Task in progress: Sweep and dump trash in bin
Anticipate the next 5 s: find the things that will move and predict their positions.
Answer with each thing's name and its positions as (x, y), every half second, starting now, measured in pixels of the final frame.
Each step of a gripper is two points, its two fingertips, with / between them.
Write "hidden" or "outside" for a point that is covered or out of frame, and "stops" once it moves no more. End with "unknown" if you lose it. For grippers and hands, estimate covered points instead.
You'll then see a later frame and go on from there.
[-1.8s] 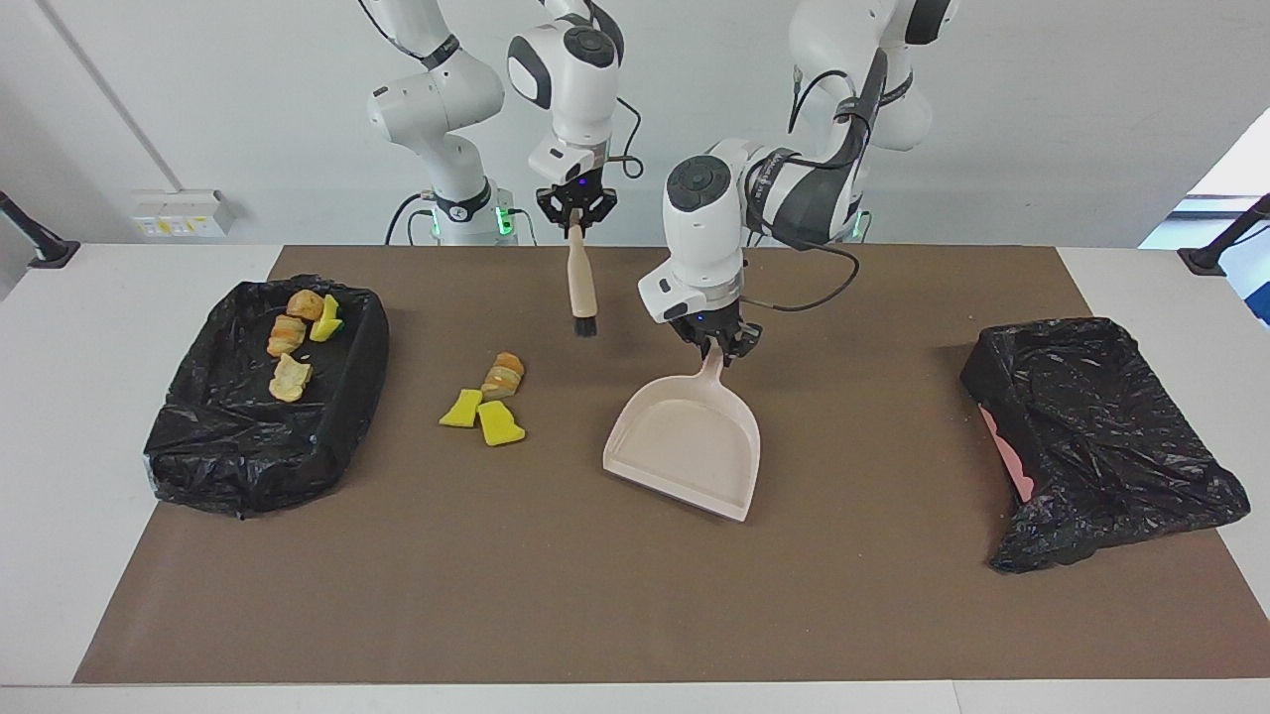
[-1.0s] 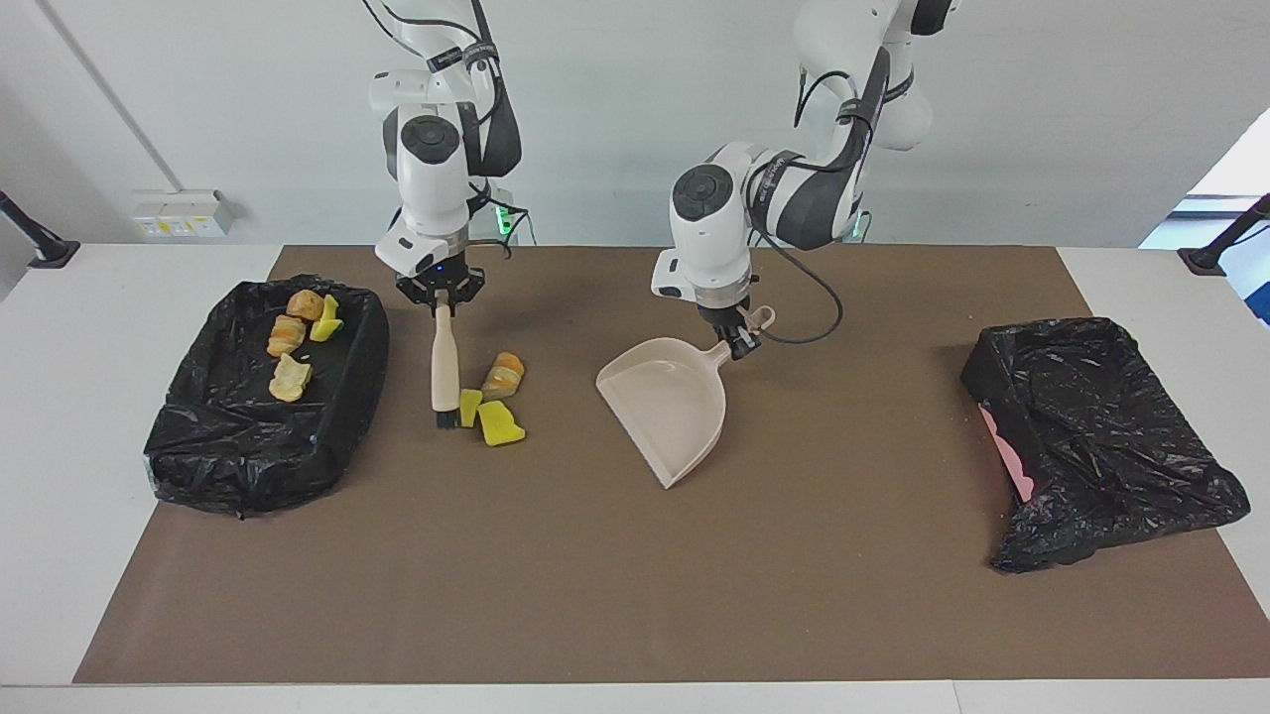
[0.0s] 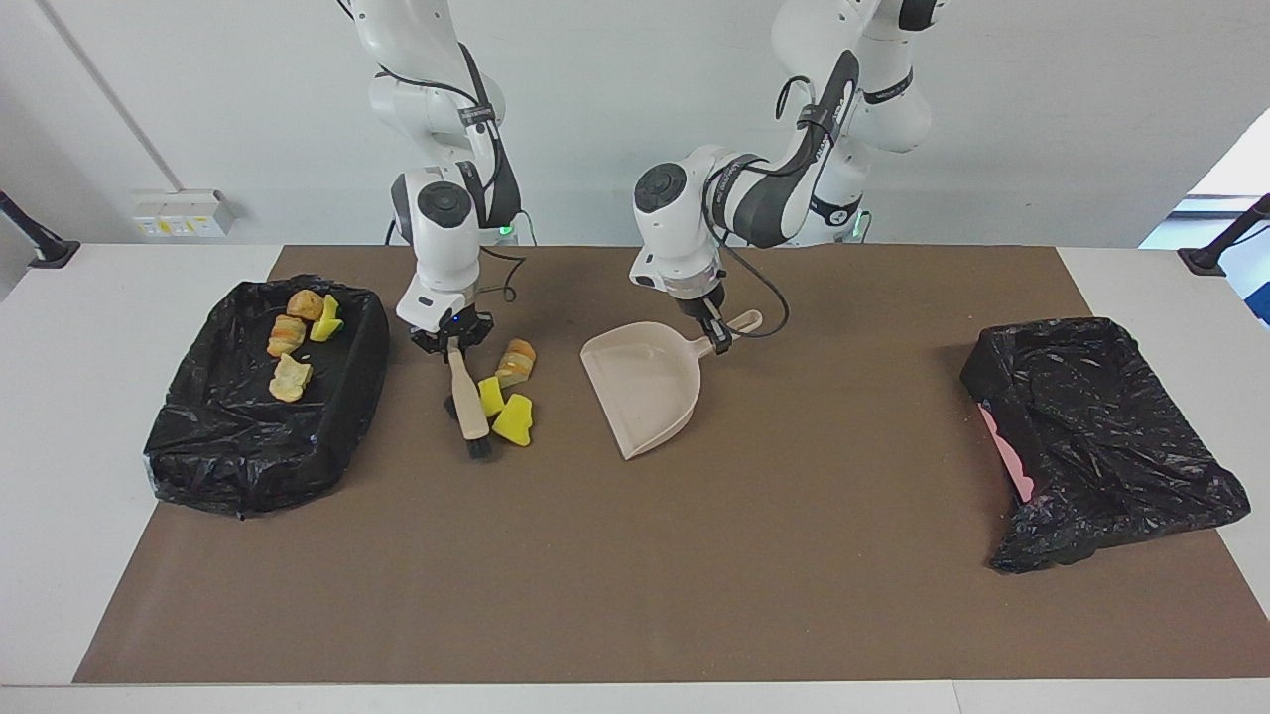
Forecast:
beige dustpan: (647, 381) (647, 381) (647, 381) (660, 369) (675, 346) (680, 335) (675, 331) (673, 327) (673, 325) (677, 328) (683, 332)
beige hand brush with black bristles: (466, 399) (531, 377) (575, 350) (571, 318) (540, 302) (536, 301) (546, 307) (587, 312) (621, 304) (616, 288) (599, 271)
small yellow sponge wedge: (488, 397) (551, 374) (610, 358) (651, 342) (669, 320) (674, 309) stops
larger yellow sponge piece: (514, 420) (573, 400) (616, 386) (644, 369) (659, 349) (662, 339) (658, 334) (656, 329) (677, 330) (693, 333) (700, 336)
golden bread piece: (516, 363) (556, 340) (581, 330) (587, 329) (587, 329) (587, 329) (587, 329) (610, 330) (644, 345) (659, 356) (665, 361)
robot's left gripper: (714, 339)/(721, 352) (713, 338)/(721, 351) (713, 338)/(721, 351) (723, 335)/(730, 348) (750, 307)/(756, 320) (746, 303)/(751, 316) stops
robot's right gripper: (449, 360)/(463, 357) (519, 337)/(532, 334) (580, 315)/(593, 313) (556, 261)/(570, 260) (533, 244)/(547, 244) (533, 250)/(546, 250) (544, 258)/(557, 258) (580, 271)/(593, 271) (629, 260)/(642, 259) (619, 235)/(633, 234) (592, 219)/(605, 218)

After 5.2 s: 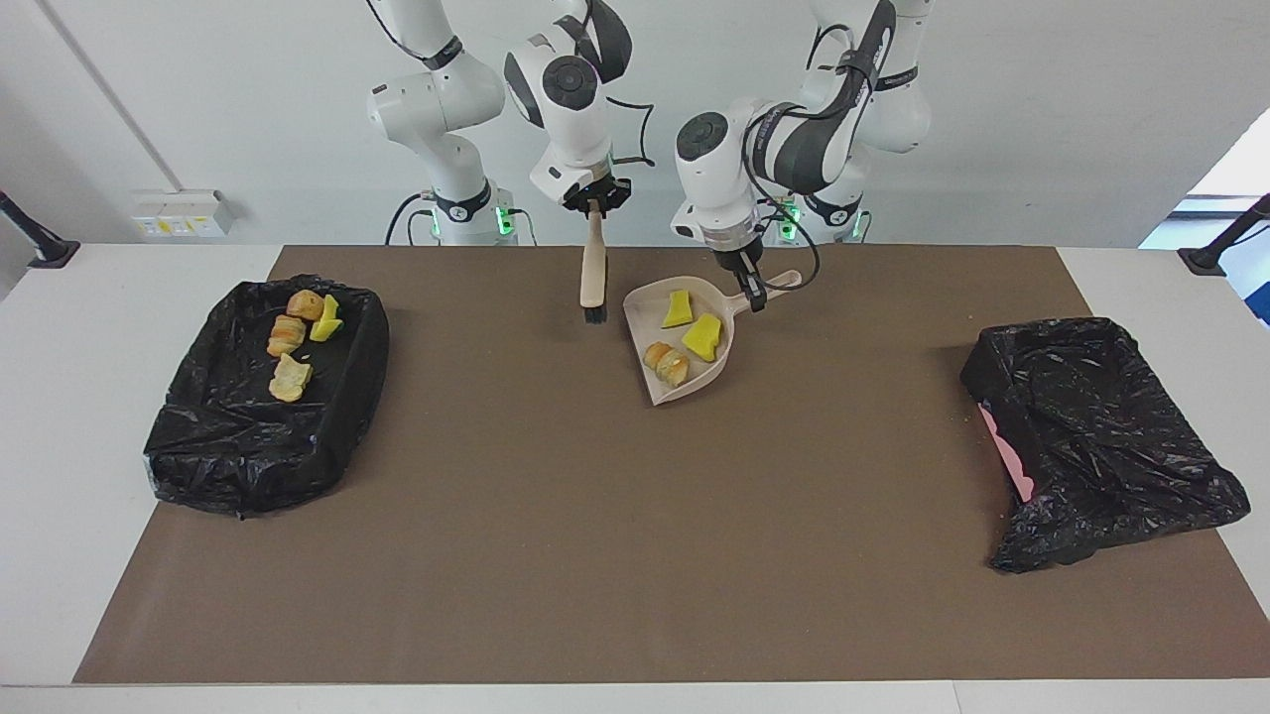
beige dustpan: (685, 333) (777, 332) (930, 315) (1064, 302) (1142, 309) (1159, 322) (1164, 325) (1181, 312) (1105, 330) (939, 381) (814, 418)
beige hand brush with black bristles: (593, 266) (618, 265) (626, 276) stops
small yellow sponge wedge: (677, 309) (761, 305) (904, 288) (1030, 276) (1100, 288) (1114, 304) (1098, 314) (1081, 338) hidden (1077, 345) (1077, 345)
larger yellow sponge piece: (702, 337) (796, 334) (950, 317) (1085, 301) (1158, 309) (1162, 325) (1117, 350) (1094, 371) hidden (1093, 375) (1093, 375)
golden bread piece: (667, 363) (761, 364) (925, 350) (1071, 338) (1147, 348) (1142, 365) (1085, 396) (1062, 407) stops
robot's left gripper: (753, 297)/(760, 310) (855, 293)/(864, 307) (1024, 272)/(1038, 286) (1149, 236)/(1170, 248) (1240, 238)/(1261, 250) (1266, 246)/outside (1261, 256)/outside outside (1190, 239)/(1214, 251) (958, 293)/(980, 298) (801, 339)/(821, 339)
robot's right gripper: (591, 215)/(604, 215) (615, 217)/(627, 217) (622, 231)/(634, 232) (619, 235)/(631, 235) (613, 241)/(647, 241) (586, 276)/(637, 281) (520, 307)/(575, 318) (474, 310)/(535, 321) (446, 296)/(510, 308) (370, 287)/(439, 299) (261, 255)/(337, 261)

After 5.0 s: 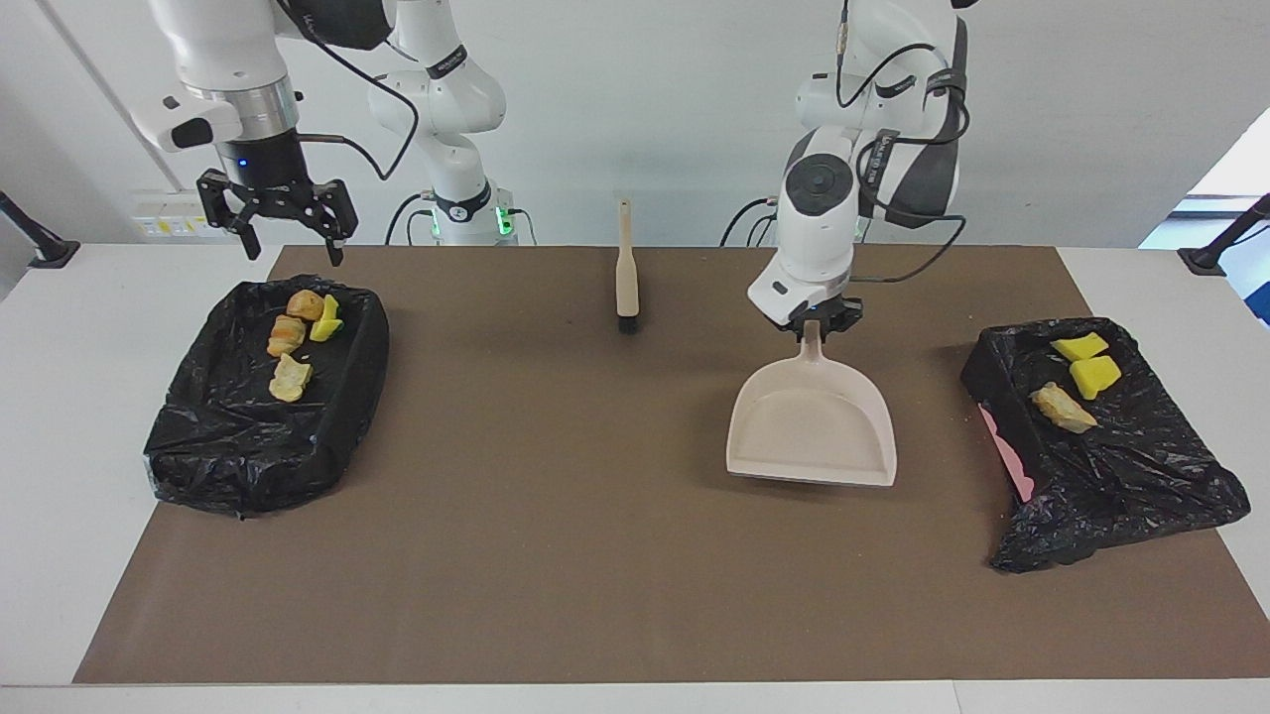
beige dustpan: (812, 418) (705, 430) (642, 456) (625, 460) stops
robot's left gripper: (798, 339)/(818, 339) (680, 354)/(699, 351) (617, 383)/(636, 381) (612, 384)/(633, 383) (609, 386)/(663, 383) (715, 350)/(774, 341) (844, 304)/(909, 302) (967, 238)/(1044, 246) (990, 209)/(1068, 217) (982, 197)/(1059, 206) (977, 192)/(1051, 201)
robot's right gripper: (259, 255)/(336, 261) (234, 229)/(312, 233) (227, 233)/(303, 237) (231, 235)/(306, 238) (228, 235)/(303, 239) (243, 227)/(316, 229) (250, 211)/(325, 208) (261, 212)/(335, 207) (262, 212)/(335, 206) (258, 214)/(332, 208) (251, 214)/(325, 210)

